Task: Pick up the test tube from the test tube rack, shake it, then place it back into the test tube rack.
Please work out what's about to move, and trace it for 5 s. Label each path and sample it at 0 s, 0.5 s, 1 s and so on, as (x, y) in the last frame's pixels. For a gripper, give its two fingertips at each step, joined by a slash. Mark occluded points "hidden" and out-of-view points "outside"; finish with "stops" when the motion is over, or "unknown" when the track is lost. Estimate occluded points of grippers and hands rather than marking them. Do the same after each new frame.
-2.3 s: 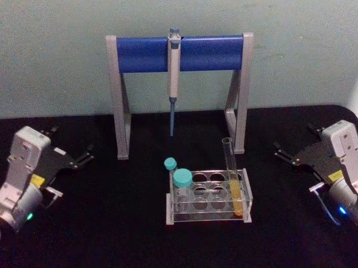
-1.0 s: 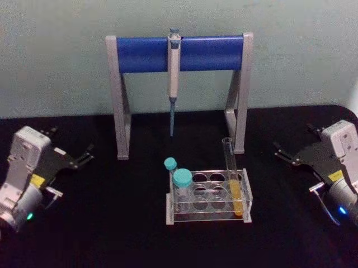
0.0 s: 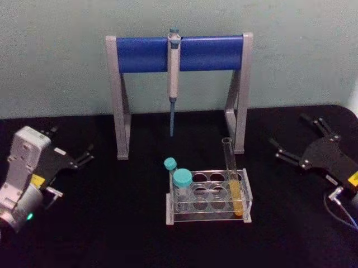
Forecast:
robot's right gripper: (273, 140)/(303, 116) (248, 157)/(273, 128) (230, 164)/(252, 138) (226, 166)/(245, 141) (221, 170)/(239, 145) (219, 170)/(237, 146) (219, 169)/(237, 146) (220, 167)/(236, 147) (225, 161)/(232, 152) stops

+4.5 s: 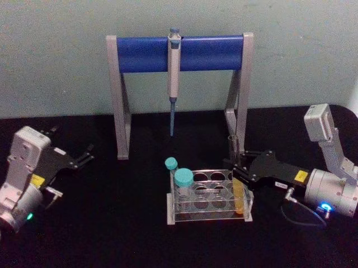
glass test tube with orange liquid: (236, 175) (236, 175) (235, 172) (239, 155) (239, 126) (236, 105) (231, 120) (250, 128) (252, 113) (237, 117) (245, 135)
robot's right gripper: (227, 160)/(231, 154) (227, 160)/(231, 154) (225, 158)/(229, 151) (230, 141)/(235, 134) (242, 96)/(248, 90) (228, 89)/(234, 83) (223, 106)/(228, 99) (250, 118)/(255, 111) (247, 93)/(253, 86) (231, 95)/(235, 89) (238, 127)/(242, 120)

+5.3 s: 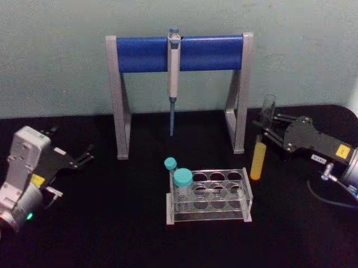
glass test tube with orange liquid: (263, 137) (246, 123) (228, 129) (227, 138) (232, 129) (238, 119) (242, 119) (247, 133) (246, 142) (245, 147) (244, 151)
robot's right gripper: (256, 121)/(260, 115) (238, 105)/(243, 99) (218, 110)/(222, 103) (230, 136)/(233, 129) (258, 117)/(263, 111) (248, 96)/(254, 91) (231, 101)/(236, 95) (240, 117)/(245, 111) (239, 126)/(243, 120) (237, 133)/(242, 126) (235, 135)/(240, 129)

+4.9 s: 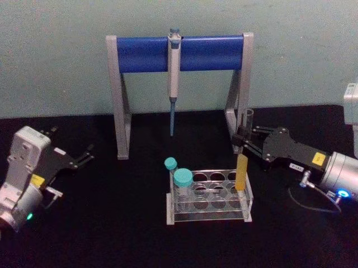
glass test tube with orange liquid: (244, 150) (243, 155) (241, 162) (240, 168) (238, 173) (238, 176) (238, 176) (238, 176) (234, 176) stops
robot's right gripper: (236, 134)/(240, 128) (235, 139)/(239, 133) (232, 147)/(236, 141) (231, 155)/(234, 149) (229, 159)/(233, 153) (229, 161)/(233, 155) (228, 162)/(232, 156) (229, 162)/(233, 156) (226, 164)/(233, 154) (222, 170)/(237, 149) (222, 171)/(238, 147)

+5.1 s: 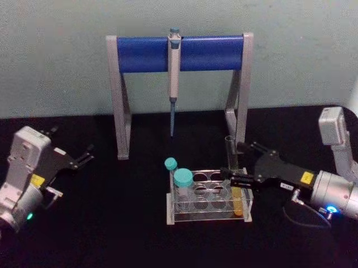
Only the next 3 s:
robot's right gripper: (223, 168)/(240, 144) (252, 121)/(282, 96) (281, 123)/(315, 113) (272, 141)/(304, 134) stops

